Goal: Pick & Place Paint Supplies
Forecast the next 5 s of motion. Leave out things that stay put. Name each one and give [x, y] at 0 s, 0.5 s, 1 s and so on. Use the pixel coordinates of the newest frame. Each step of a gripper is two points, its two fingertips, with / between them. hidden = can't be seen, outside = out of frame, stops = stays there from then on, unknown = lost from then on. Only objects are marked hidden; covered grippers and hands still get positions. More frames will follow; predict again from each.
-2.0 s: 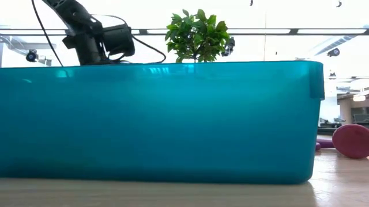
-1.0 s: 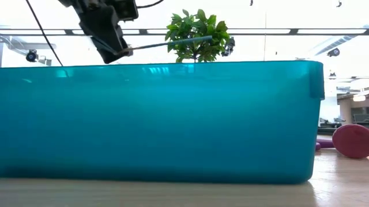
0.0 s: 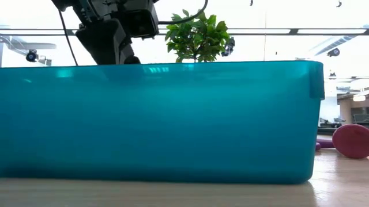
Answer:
robot's left gripper: [118, 69]/[118, 69] [110, 72]/[110, 72] [114, 77]/[107, 67] [111, 29]/[103, 15] outside outside outside stops
robot's right gripper: outside outside outside outside [310, 67]/[318, 73] [301, 102]/[310, 106] [310, 132]/[320, 134] [307, 136]/[317, 137] [311, 149]/[320, 149] [313, 140]/[313, 140] [297, 93]/[297, 93]

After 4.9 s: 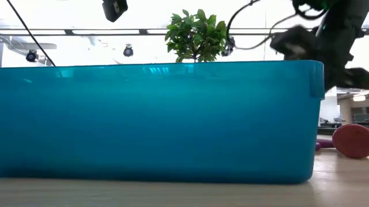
blue paintbrush: hidden [265, 51] [235, 13] [226, 12] hidden hidden hidden hidden hidden hidden hidden
robot's right gripper: [301, 105]/[301, 105] [266, 49]/[266, 49] [235, 14]/[235, 14] [227, 10]/[227, 10] outside outside outside outside outside outside outside

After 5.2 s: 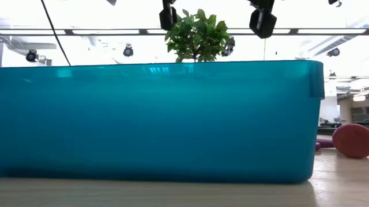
robot's left gripper: outside outside outside [172, 2]/outside [152, 56]/[152, 55] [173, 86]/[173, 85] [176, 96]/[170, 92] [199, 10]/outside [147, 20]/[149, 15] [150, 60]/[146, 59] [151, 96]/[146, 96]
robot's right gripper: outside outside/[224, 8] outside/[226, 14] outside/[249, 12] outside/[279, 16] outside/[283, 19] outside/[285, 15] outside/[283, 13] outside/[273, 9] outside outside

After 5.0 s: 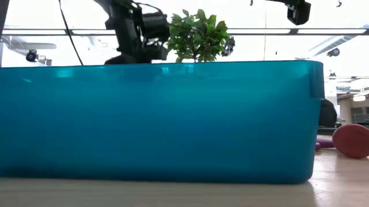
robot's left gripper: [151, 96]/[146, 96] [161, 113]/[156, 114] [166, 116]/[163, 117] [161, 119]/[157, 120] [162, 127]/[160, 128] [165, 128]/[163, 129] [165, 132]/[163, 132] [162, 136]/[162, 136] [165, 125]/[165, 125] [181, 92]/[181, 92] [201, 48]/[201, 48]
robot's right gripper: outside outside/[256, 3] outside/[256, 3] outside/[256, 3] outside/[257, 5] outside/[257, 6] outside/[257, 6] outside/[257, 6] outside/[257, 6] outside/[257, 6] outside/[258, 9]

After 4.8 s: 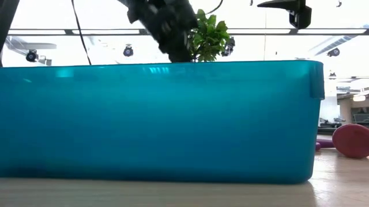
robot's left gripper: [197, 61]/[197, 61] [200, 31]/[200, 31] [201, 15]/[201, 15] [198, 42]/[198, 40] [200, 44]/[201, 35] [204, 34]/[206, 24] outside outside outside [185, 2]/outside [185, 2]/outside
robot's right gripper: outside/[257, 6] outside/[260, 12] outside/[262, 7] outside/[264, 4] outside/[265, 6] outside/[268, 9] [300, 49]/[306, 65] [274, 101]/[286, 109] [264, 133]/[274, 135] [260, 140]/[271, 140] [263, 144]/[269, 144]

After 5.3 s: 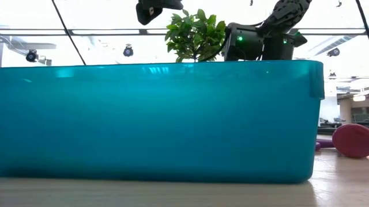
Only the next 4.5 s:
robot's left gripper: [185, 2]/outside [185, 2]/outside [185, 2]/outside [166, 24]/[166, 18] [180, 50]/[180, 45] [180, 77]/[179, 71] [200, 93]/[200, 90] [211, 99]/[211, 98] [210, 105]/[209, 104] [210, 112]/[209, 111]
robot's right gripper: [262, 143]/[264, 143] [258, 132]/[258, 132] [254, 113]/[254, 113] [255, 116]/[255, 116] [255, 116]/[255, 116] [255, 116]/[256, 116] [253, 115]/[253, 115] [252, 114]/[252, 114] [250, 113]/[250, 114] [249, 113]/[249, 113]

